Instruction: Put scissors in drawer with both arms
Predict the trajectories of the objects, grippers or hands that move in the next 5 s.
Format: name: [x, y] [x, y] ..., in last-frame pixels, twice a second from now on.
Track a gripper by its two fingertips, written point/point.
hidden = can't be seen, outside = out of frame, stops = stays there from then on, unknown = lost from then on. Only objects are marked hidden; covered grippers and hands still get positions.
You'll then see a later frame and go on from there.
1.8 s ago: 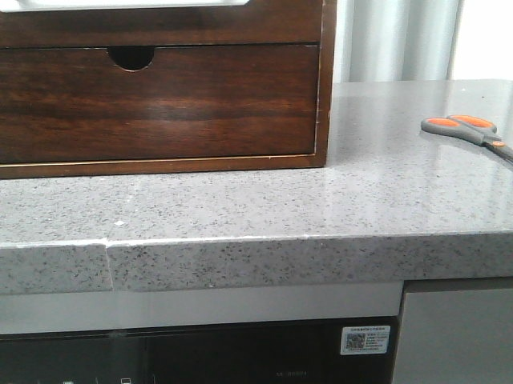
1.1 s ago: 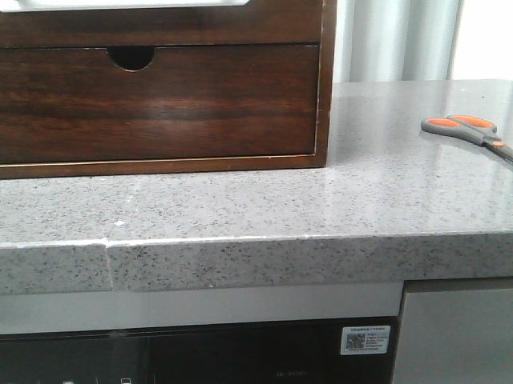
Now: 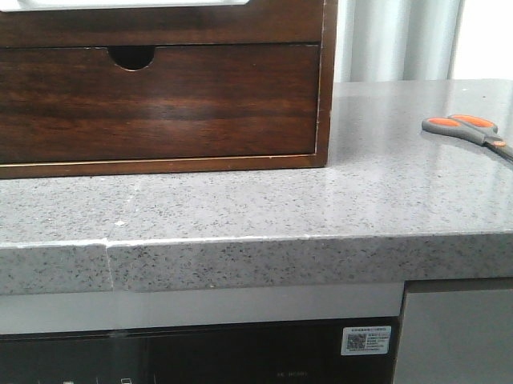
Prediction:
wooden drawer with white handle: [160, 21] [160, 21] [160, 21] [160, 21] [160, 21] [160, 21] [160, 21] [163, 22] [170, 27] [175, 30] [176, 31]
left gripper: outside outside outside outside outside [52, 6]/[40, 1] [80, 8]/[68, 1] [65, 6]/[60, 0] outside outside outside

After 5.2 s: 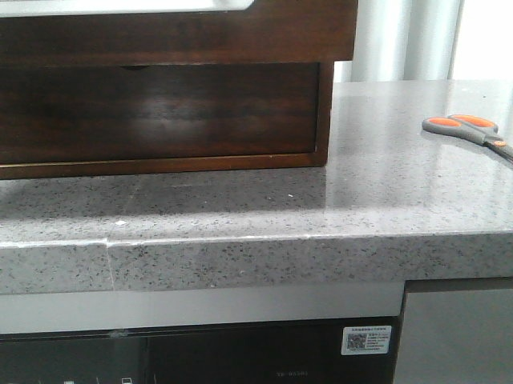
right gripper: outside outside outside outside [476, 102]/[511, 98] [470, 125]/[509, 122] [466, 144]/[506, 141] [475, 146]/[503, 142] outside outside outside

